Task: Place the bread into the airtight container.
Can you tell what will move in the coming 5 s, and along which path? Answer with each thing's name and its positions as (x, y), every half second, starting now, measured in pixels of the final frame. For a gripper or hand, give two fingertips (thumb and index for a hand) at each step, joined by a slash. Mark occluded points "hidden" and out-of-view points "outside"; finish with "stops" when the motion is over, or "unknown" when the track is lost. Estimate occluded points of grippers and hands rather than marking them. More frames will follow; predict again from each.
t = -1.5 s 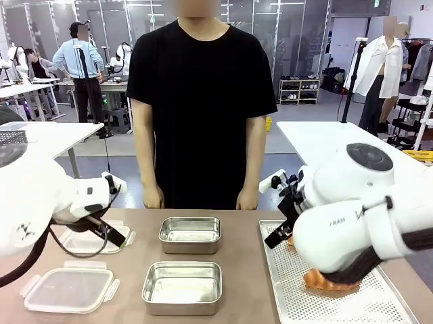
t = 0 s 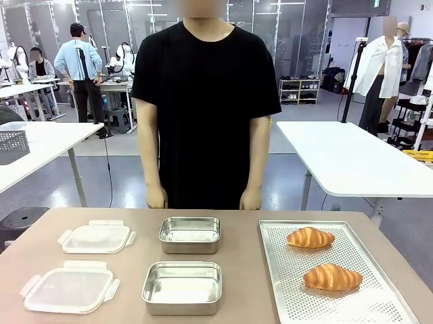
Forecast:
robot's right gripper: outside outside outside outside (430, 102)/(431, 124) (363, 177)/(379, 202) (344, 215)/(354, 244) (344, 214)/(353, 243) (340, 225)/(349, 253) (333, 249)/(342, 277) (330, 257)/(339, 285)

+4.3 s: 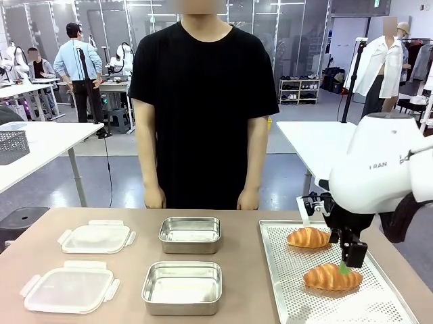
large croissant: (333, 277) (333, 277) (333, 277) (332, 276) (331, 274) (328, 269) (293, 256) (236, 256) (195, 269) (180, 275) (179, 283)
robot's right gripper: (334, 243)/(343, 270) (333, 257)/(342, 286) (330, 259)/(339, 288) (330, 265)/(340, 293) (330, 270)/(337, 289) (327, 265)/(333, 281) (298, 253)/(301, 268) (238, 250)/(237, 266) (198, 265)/(195, 281) (185, 268)/(179, 288) (183, 263)/(176, 289)

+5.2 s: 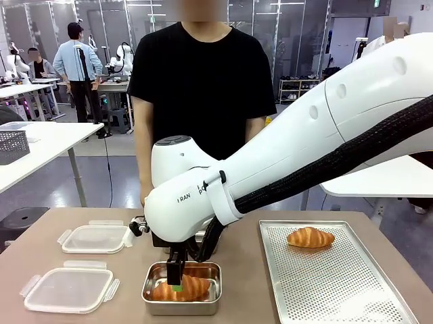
large clear plastic lid: (70, 289) (70, 289) (70, 289) (70, 289) (70, 289) (70, 289) (70, 289) (104, 249) (156, 242) (184, 276) (181, 282)
hand on the left: (161, 206)/(156, 211) (162, 206)/(158, 211) (164, 206)/(159, 211) (168, 205)/(164, 210) (175, 204)/(170, 209) (168, 196)/(161, 202) (104, 254)/(91, 263) (105, 218)/(101, 229) (134, 229)/(128, 244) (151, 273)/(139, 295) (159, 271)/(147, 298)
hand on the right: (240, 206)/(244, 211) (242, 206)/(246, 211) (243, 206)/(247, 211) (246, 207)/(250, 212) (249, 208)/(254, 213) (256, 208)/(260, 213) (253, 208)/(258, 211) (204, 193)/(206, 203) (196, 222)/(207, 232) (215, 272)/(234, 279) (203, 274)/(216, 294)
robot's right gripper: (184, 262)/(177, 289) (185, 261)/(178, 289) (184, 262)/(177, 289) (185, 262)/(177, 289) (218, 215)/(205, 235) (290, 202)/(274, 214) (343, 201)/(322, 205) (317, 190)/(299, 201) (307, 183)/(290, 192) (425, 212)/(405, 206) outside/(432, 245)

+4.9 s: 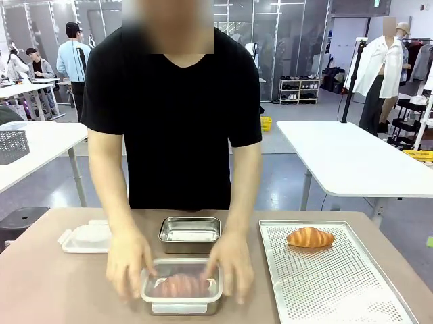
hand on the left: (155, 275)/(137, 298) (176, 257)/(189, 298) (166, 273)/(164, 312) (155, 283)/(142, 316) (156, 225)/(147, 239) (164, 197)/(158, 202) (173, 200)/(168, 207) (172, 202)/(168, 209) (177, 203)/(174, 209) (189, 204)/(186, 210) (183, 204)/(180, 210)
hand on the right: (205, 278)/(228, 294) (195, 257)/(168, 294) (200, 295)/(199, 313) (206, 294)/(215, 317) (244, 225)/(250, 236) (256, 194)/(259, 199) (245, 200)/(247, 205) (243, 205)/(246, 210) (252, 206)/(256, 211) (257, 205)/(261, 210) (252, 205)/(256, 210)
robot's right gripper: outside/(432, 239) outside/(432, 248) outside outside/(432, 246) outside/(432, 246) outside/(432, 245) outside/(417, 203) (373, 180)/(366, 205) (340, 193)/(347, 223) (320, 206)/(329, 235) (317, 206)/(326, 234)

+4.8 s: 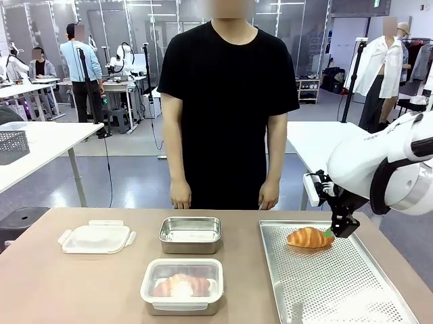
small croissant: (311, 238) (311, 238) (311, 238) (311, 238) (311, 238) (311, 238) (311, 238) (311, 236) (283, 219) (246, 209) (206, 212)
hand on the left: (190, 204)/(187, 210) (173, 204)/(170, 210) (162, 205)/(158, 210) stops
hand on the right: (260, 205)/(263, 210) (241, 207)/(245, 211) (230, 207)/(234, 212) stops
robot's right gripper: (317, 207)/(326, 235) (319, 207)/(329, 235) (308, 207)/(319, 228) (305, 215)/(314, 234) (305, 222)/(312, 241) (307, 229)/(313, 247) (307, 236)/(311, 247) (308, 232)/(311, 243) (293, 210)/(295, 220) (244, 205)/(243, 216) (206, 208)/(204, 219)

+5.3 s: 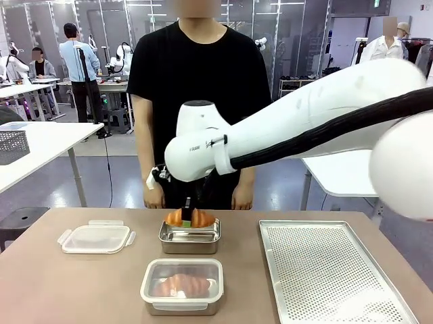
small croissant: (190, 218) (185, 223) (188, 234) (189, 238) stops
hand on the left: (164, 206)/(161, 211) (164, 206)/(161, 211) (164, 206)/(161, 211) (164, 206)/(160, 211) (163, 206)/(160, 211) (163, 206)/(160, 211) (163, 206)/(159, 211) (162, 206)/(159, 211) (146, 209)/(140, 216) (120, 213)/(109, 223) (122, 214)/(108, 223)
hand on the right: (233, 207)/(237, 212) (233, 207)/(237, 212) (232, 207)/(237, 212) (232, 207)/(237, 212) (232, 207)/(236, 212) (231, 207)/(236, 212) (231, 207)/(235, 212) (230, 207)/(235, 212) (212, 203)/(214, 209) (182, 195)/(181, 204) (127, 215)/(135, 223)
robot's right gripper: (191, 214)/(188, 225) (185, 220)/(182, 230) (190, 217)/(185, 233) (191, 214)/(186, 231) (192, 214)/(186, 231) (192, 214)/(186, 231) (192, 214)/(186, 231) (203, 194)/(195, 208) (246, 166)/(233, 172) (337, 148)/(315, 152) (411, 93)/(372, 105)

